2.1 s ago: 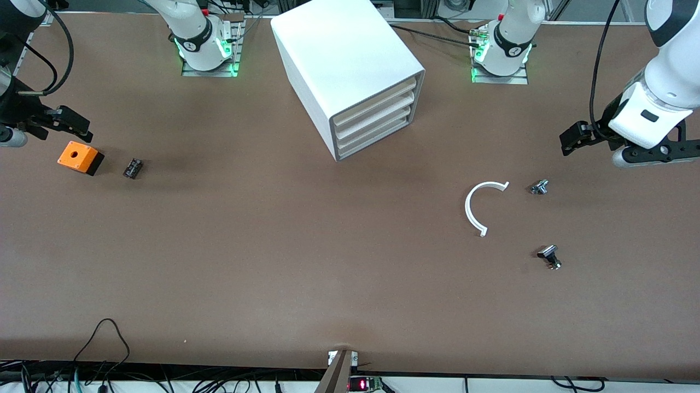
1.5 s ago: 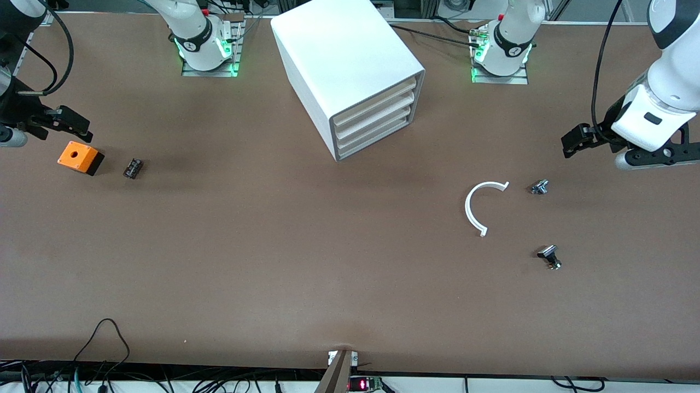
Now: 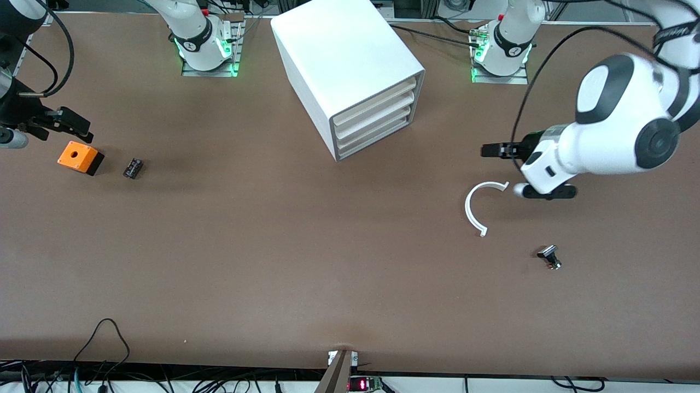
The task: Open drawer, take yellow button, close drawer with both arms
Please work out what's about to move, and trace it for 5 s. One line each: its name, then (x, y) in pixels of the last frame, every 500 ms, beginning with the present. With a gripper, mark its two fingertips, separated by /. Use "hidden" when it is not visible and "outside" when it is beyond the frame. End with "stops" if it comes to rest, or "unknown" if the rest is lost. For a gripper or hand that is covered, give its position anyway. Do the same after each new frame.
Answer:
white top drawer: (358, 72) (358, 72) (358, 72) (361, 77) (368, 89) (376, 101) (389, 121) (392, 125) stops
yellow push button with black body: hidden hidden hidden hidden hidden (374, 109) (385, 124) (388, 129) stops
robot's left gripper: (485, 152)/(517, 153) (424, 141)/(447, 139) (386, 118)/(409, 121) (378, 101)/(400, 108) (377, 98)/(395, 104) (385, 112)/(392, 115) (415, 149)/(421, 151) (417, 156)/(432, 162) (479, 181)/(497, 186) (558, 150)/(594, 163) (581, 145)/(625, 156)
robot's right gripper: (48, 137)/(89, 140) (57, 142)/(97, 145) (71, 152)/(108, 154) (89, 166)/(125, 167) (111, 184)/(148, 183) (133, 196)/(170, 191) (156, 202)/(192, 196) (229, 203)/(264, 188) (307, 182)/(339, 158) (361, 152)/(378, 124) (372, 142)/(381, 112)

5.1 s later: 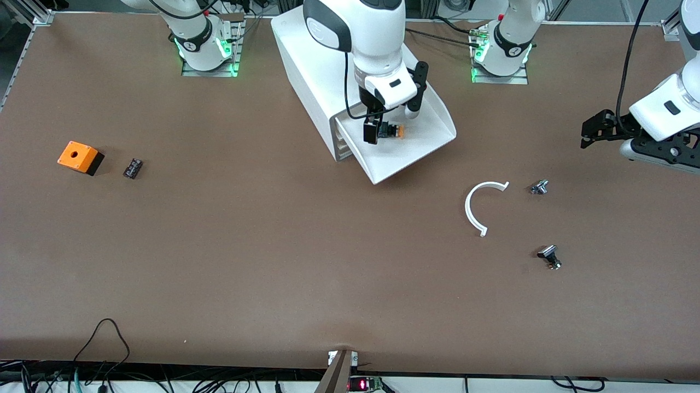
white top drawer: (393, 126) (393, 126) (393, 126) (393, 126) (393, 126) (393, 126) (393, 126) (393, 126) (393, 126) (384, 112) (362, 80)
yellow push button with black body: (388, 130) (388, 130) (388, 130) (388, 130) (388, 133) (387, 134) (358, 159) (274, 195) (197, 216) (183, 211) (177, 206)
robot's left gripper: (583, 145)/(628, 156) (582, 149)/(627, 157) (580, 149)/(624, 157) (578, 148)/(622, 156) (577, 147)/(620, 155) (574, 150)/(616, 158) (561, 160)/(601, 165) (476, 196)/(511, 196) (430, 205)/(459, 200) (393, 165)/(421, 157) (370, 125)/(398, 117)
robot's right gripper: (372, 143)/(380, 113) (376, 147)/(382, 119) (379, 146)/(383, 119) (381, 146)/(384, 125) (382, 143)/(384, 130) (380, 144)/(383, 131) (351, 167)/(358, 154) (239, 216)/(254, 206) (187, 221)/(202, 217) (180, 212)/(193, 211) (170, 205)/(183, 204)

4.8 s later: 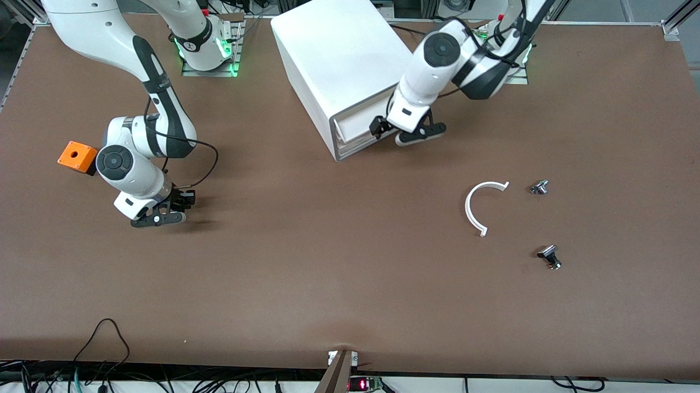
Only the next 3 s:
white top drawer: (365, 84) (358, 73) stops
robot's left gripper: (377, 136)/(404, 128) (369, 120)/(396, 113) (407, 162)/(433, 151) (494, 184)/(526, 174) (564, 151)/(604, 143) (566, 156)/(606, 147) (571, 157)/(610, 147)
robot's right gripper: (173, 207)/(186, 206) (166, 205)/(181, 203) (143, 211)/(175, 207) (121, 216)/(157, 215) (116, 184)/(154, 191) (33, 155)/(74, 165) (39, 142)/(80, 149)

